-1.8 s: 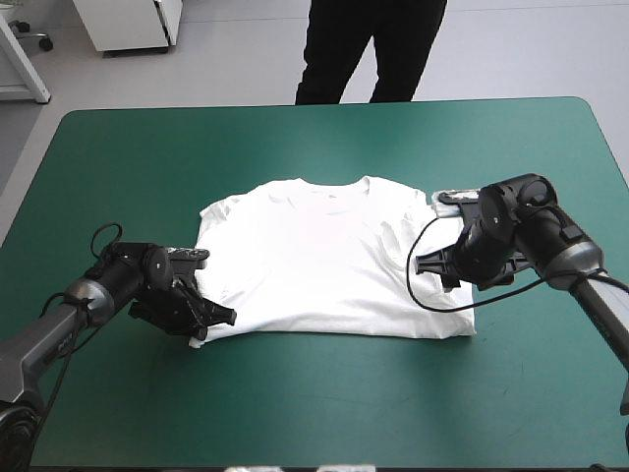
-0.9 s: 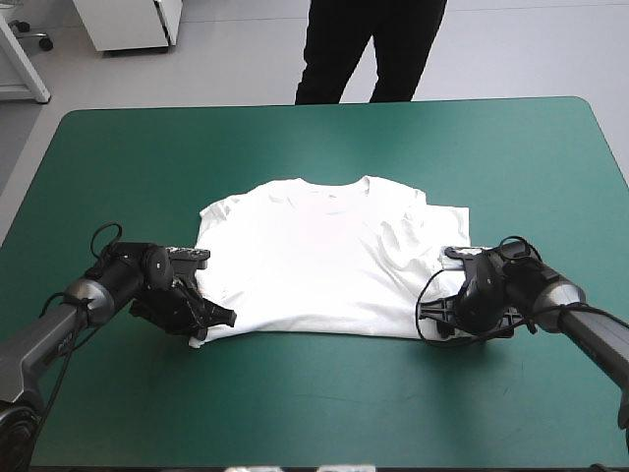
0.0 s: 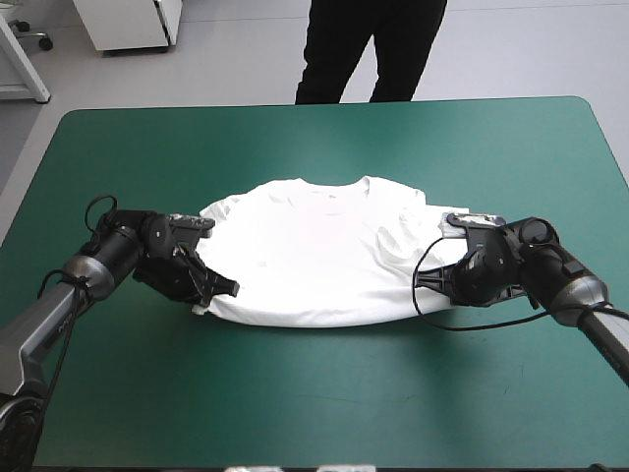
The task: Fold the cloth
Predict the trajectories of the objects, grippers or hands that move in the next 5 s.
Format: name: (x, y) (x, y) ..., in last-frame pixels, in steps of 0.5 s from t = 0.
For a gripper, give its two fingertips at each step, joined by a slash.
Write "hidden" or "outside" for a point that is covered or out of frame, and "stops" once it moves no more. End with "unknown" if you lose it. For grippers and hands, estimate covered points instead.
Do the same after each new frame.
white T-shirt: (330, 255) (328, 221) (334, 213) stops
left gripper: (200, 304)/(206, 306) (204, 228)/(211, 229) (221, 192)/(228, 193) (219, 186)/(235, 187) (225, 184)/(247, 186) (264, 197)/(281, 199) (303, 211)/(315, 213) (335, 222)/(342, 224) stops
right gripper: (452, 302)/(459, 302) (450, 229)/(457, 230) (455, 195)/(462, 196) (447, 188)/(466, 190) (442, 182)/(472, 186) (452, 180)/(480, 184) (463, 178)/(489, 183) (469, 180)/(495, 187) (459, 198)/(489, 213) (441, 211)/(472, 226) (437, 216)/(442, 220)

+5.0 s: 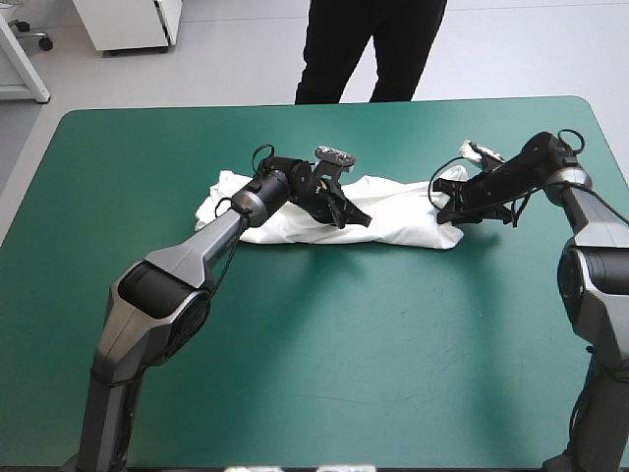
white T-shirt: (332, 211) (324, 202) (313, 198) (308, 199) (290, 204) (278, 209) (276, 213) (276, 213) (276, 213) (279, 213) (287, 211)
left gripper: (335, 222)/(342, 224) (335, 223)/(342, 225) (319, 221)/(326, 223) (243, 212)/(250, 213) (196, 270)/(203, 275) (176, 304)/(179, 313) (182, 306)/(185, 315) stops
right gripper: (438, 217)/(443, 221) (416, 185)/(421, 190) (393, 164)/(398, 170) (383, 163)/(387, 169) (329, 165)/(334, 171) (264, 183)/(270, 188) (260, 202)/(273, 204) (304, 194)/(334, 194) (326, 196)/(357, 195) (332, 207)/(359, 206) (341, 213)/(355, 213)

